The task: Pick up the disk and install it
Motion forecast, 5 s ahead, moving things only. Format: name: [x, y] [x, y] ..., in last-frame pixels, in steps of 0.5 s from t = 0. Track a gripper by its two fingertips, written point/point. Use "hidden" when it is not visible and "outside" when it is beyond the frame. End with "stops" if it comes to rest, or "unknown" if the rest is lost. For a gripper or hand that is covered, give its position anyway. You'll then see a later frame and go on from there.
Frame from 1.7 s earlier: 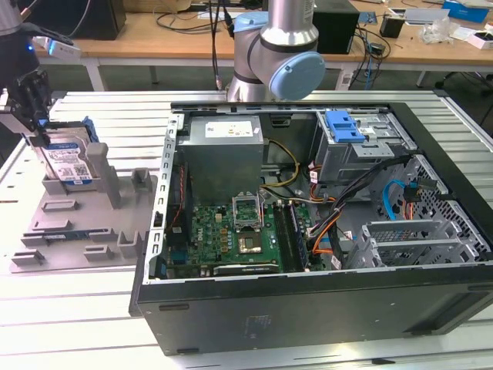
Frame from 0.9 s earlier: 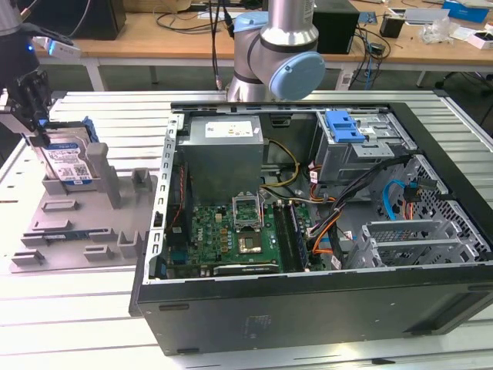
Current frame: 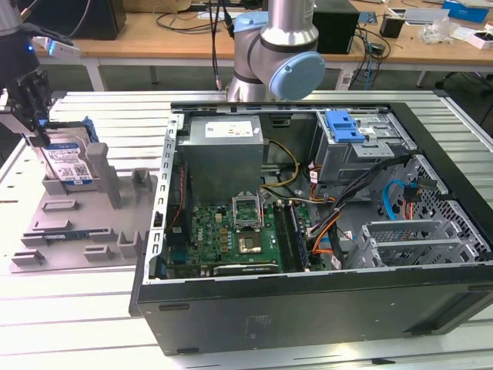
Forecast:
hard disk in blue caddy: [68, 156] [67, 155] [66, 153] [64, 149] [62, 146] [60, 143] [57, 137] [55, 132] [51, 123] [46, 112] [40, 99]
gripper: [48, 137]/[42, 146] [47, 135]/[42, 145] [45, 132]/[40, 141] [43, 128]/[37, 137] [41, 124]/[35, 133] [39, 120]/[33, 129] [36, 115]/[30, 123] [33, 109]/[26, 118] [28, 99]/[21, 108] [22, 87]/[14, 96] [15, 74]/[7, 83]

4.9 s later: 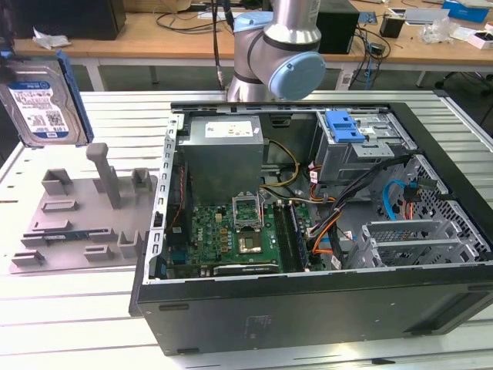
hard disk in blue caddy: [42, 102] [35, 87] [30, 76] [27, 69] [25, 62] [23, 58] [21, 55] [21, 54] [24, 55] [29, 56] [38, 59]
gripper: [16, 77]/[9, 86] [6, 58]/outside [1, 48]/outside outside outside outside outside outside outside outside [6, 27]/outside

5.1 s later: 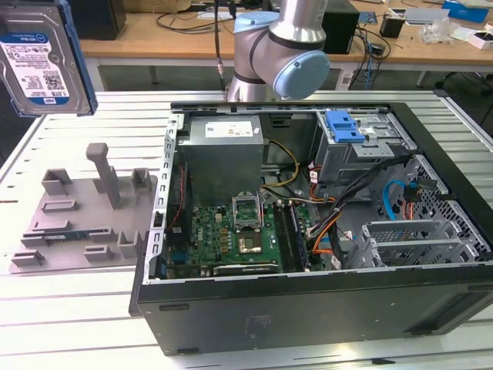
hard disk in blue caddy: [39, 59] [49, 64] [59, 68] [71, 74] [87, 80] [102, 84] [125, 90] [144, 95] [163, 101] [182, 106] [200, 111]
gripper: [7, 27]/outside [17, 30]/[7, 38] [26, 34]/[17, 42] [38, 39]/[30, 47] [57, 45]/[49, 54] [74, 49]/[67, 59] [96, 55]/[90, 64] [115, 59]/[110, 69] [135, 64]/[132, 75] [158, 69]/[155, 80] [176, 73]/[175, 85]

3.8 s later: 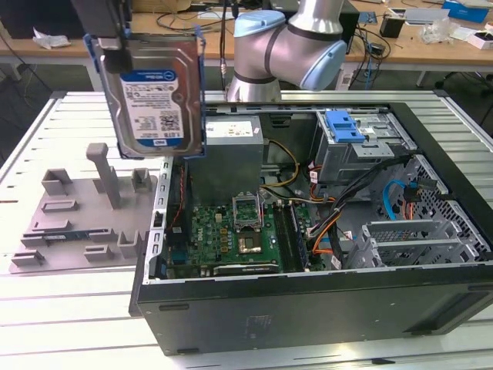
hard disk in blue caddy: [156, 99] [174, 104] [193, 109] [212, 114] [230, 119] [247, 124] [267, 130] [295, 139] [314, 145] [327, 149] [328, 149]
gripper: [127, 62]/[123, 72] [147, 67]/[144, 78] [168, 72]/[166, 83] [188, 76]/[187, 88] [207, 82]/[208, 94] [223, 87]/[225, 100] [243, 92]/[246, 106] [269, 99]/[274, 114] [293, 105]/[300, 121] [301, 108]/[309, 123] [303, 108]/[310, 123]

